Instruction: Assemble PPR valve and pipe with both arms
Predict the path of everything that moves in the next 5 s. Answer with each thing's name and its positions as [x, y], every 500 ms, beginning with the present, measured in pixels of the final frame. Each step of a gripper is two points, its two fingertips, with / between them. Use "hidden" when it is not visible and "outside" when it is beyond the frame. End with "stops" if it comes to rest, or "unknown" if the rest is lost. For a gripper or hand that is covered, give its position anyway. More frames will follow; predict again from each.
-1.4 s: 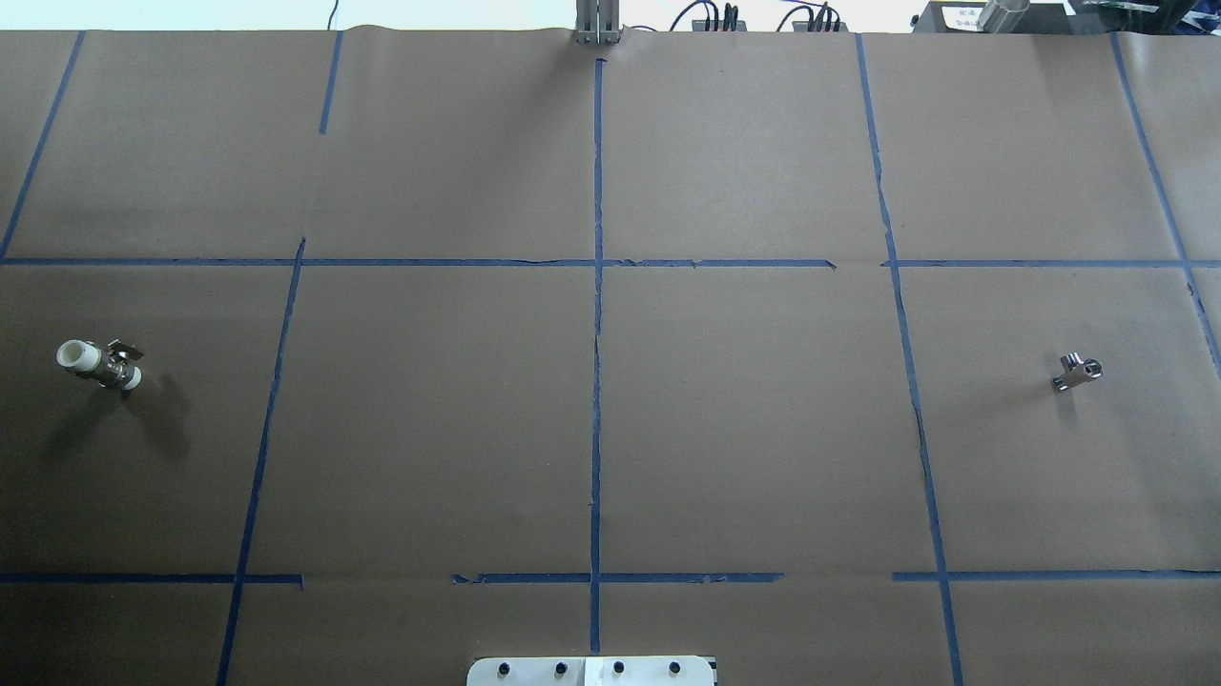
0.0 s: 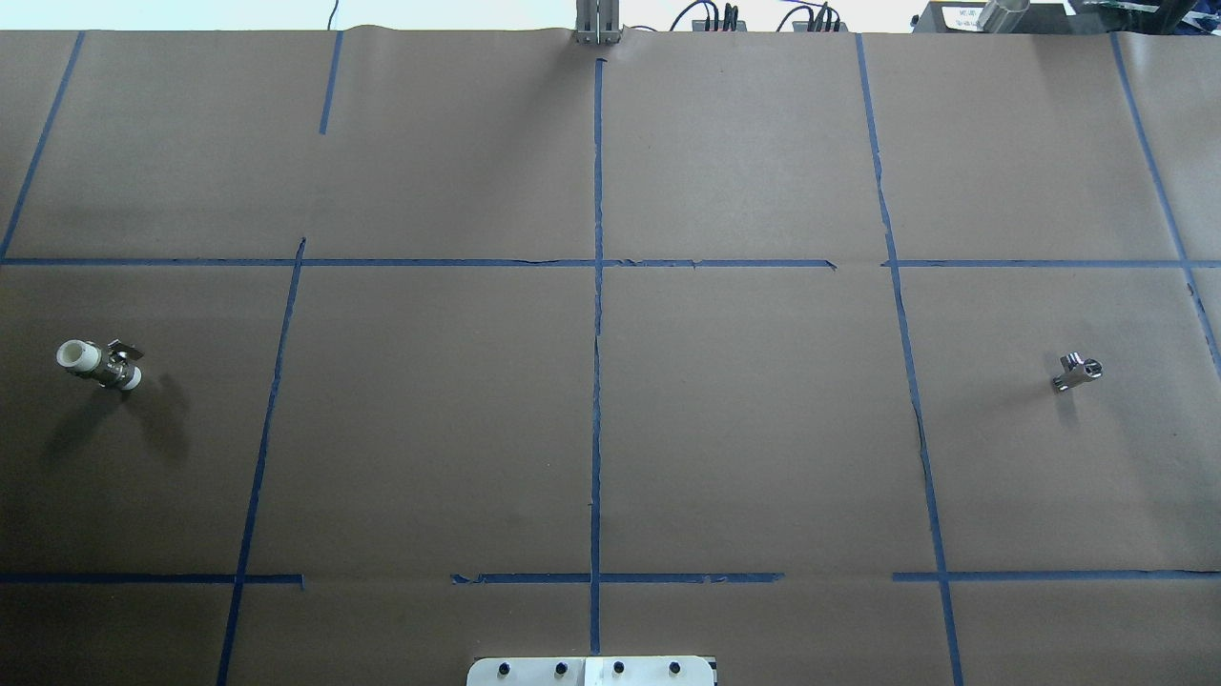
white PPR valve: [101, 364] [101, 364] [101, 364] [101, 364] [101, 364] [101, 364] [101, 364] [142, 331] [283, 318] [507, 297] [591, 312]
robot's left gripper: outside outside outside/[15, 299] [25, 341]/[100, 341] [44, 360]/[119, 361] [53, 364]/[120, 365] [76, 362]/[104, 362] [90, 342]/[120, 340] [260, 315]/[292, 308] [501, 303]/[530, 294] [584, 316]/[611, 307]

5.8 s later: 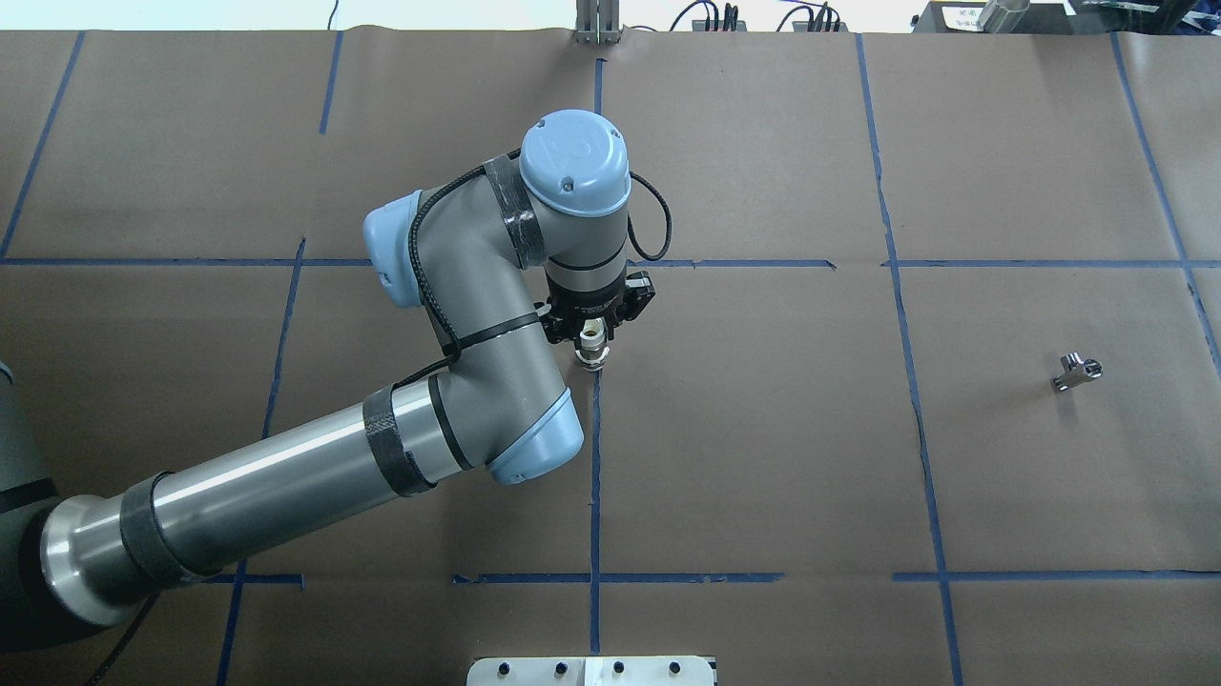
robot's left gripper: [582, 344]/[609, 336] [565, 340]/[624, 323] [506, 337]/[583, 324] [286, 317]/[363, 328] outside/[41, 285] outside outside outside outside outside outside
robot's right gripper: outside outside outside outside [1202, 309]/outside [1184, 318]/outside [1134, 373]/[1197, 358] [1076, 395]/[1137, 379] [1053, 383]/[1112, 366] [1058, 383]/[1101, 370] [1066, 379]/[1085, 374]

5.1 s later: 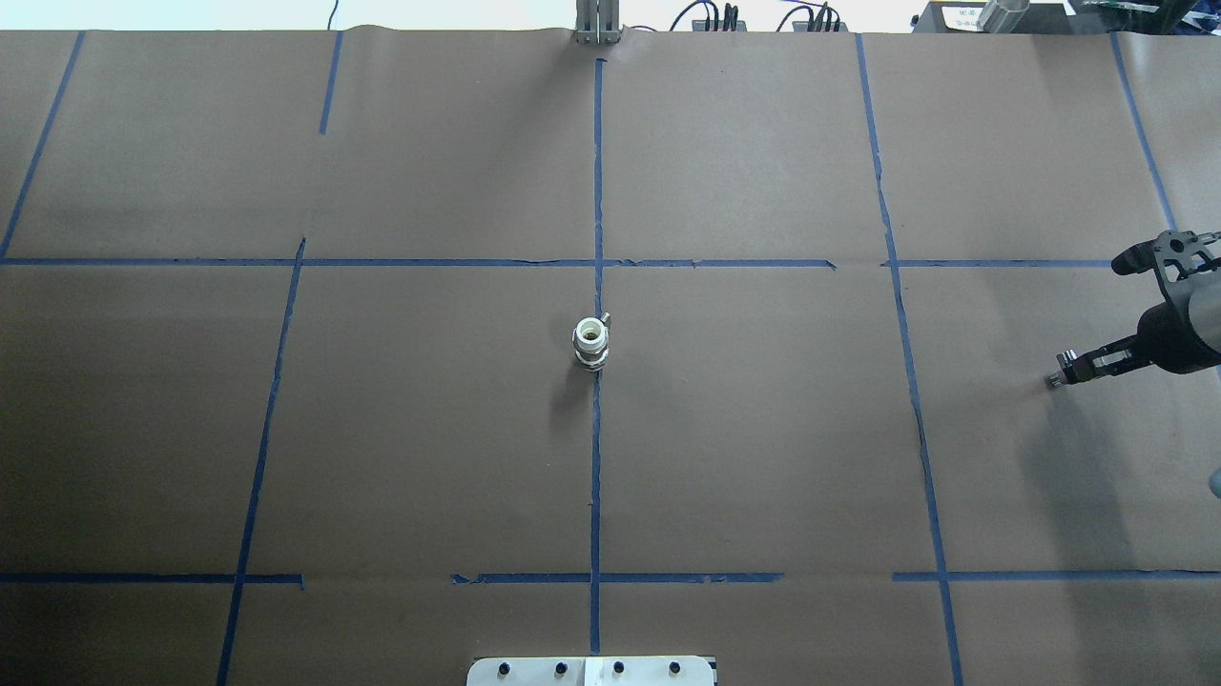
chrome pipe fitting: [1072, 368] [1033, 338] [905, 299] [759, 285] [630, 288] [606, 293] [596, 310] [593, 321] stops
robot's right gripper: [1064, 377]/[1082, 372] [1033, 355]/[1051, 350] [901, 296]/[922, 294] [734, 293]/[757, 291] [621, 294]/[646, 289] [595, 295]/[619, 286] [588, 319]/[611, 308] [583, 329]/[606, 318] stops

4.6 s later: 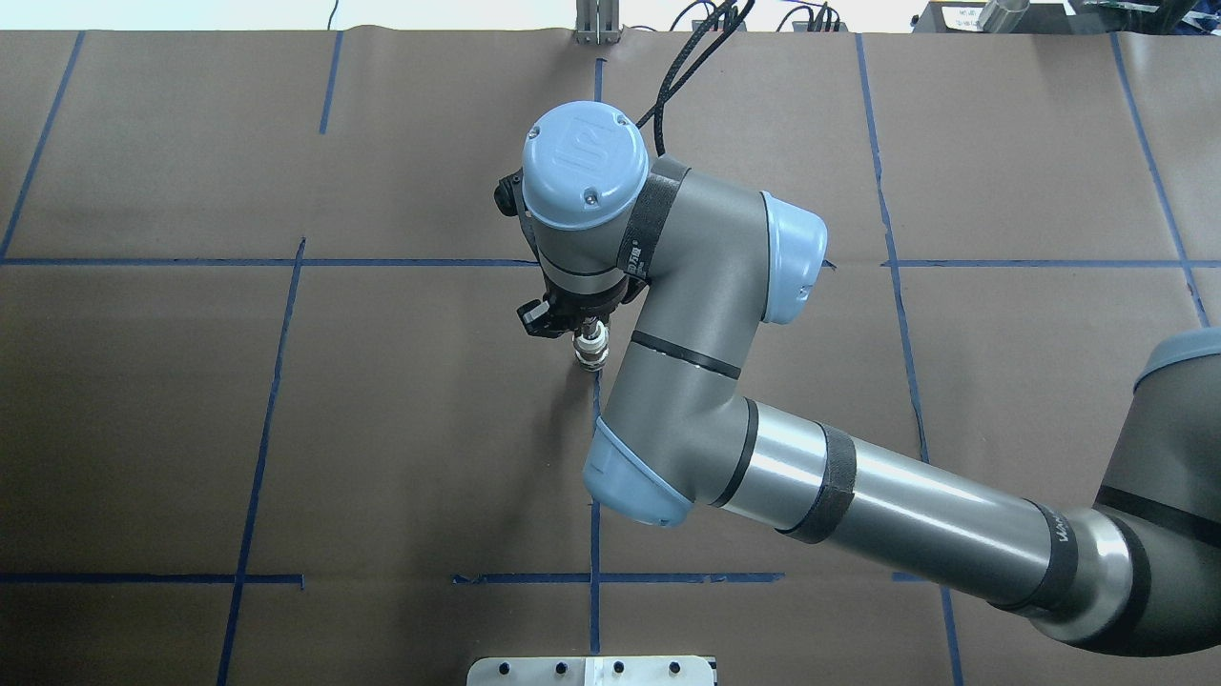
robot's right gripper: [576, 329]/[598, 318] [579, 328]/[601, 317] [579, 335]/[601, 324] [577, 340]/[605, 325] [557, 345]/[622, 310] [590, 288]/[661, 259] [741, 214]/[808, 189] [983, 246]/[1038, 211] outside outside outside

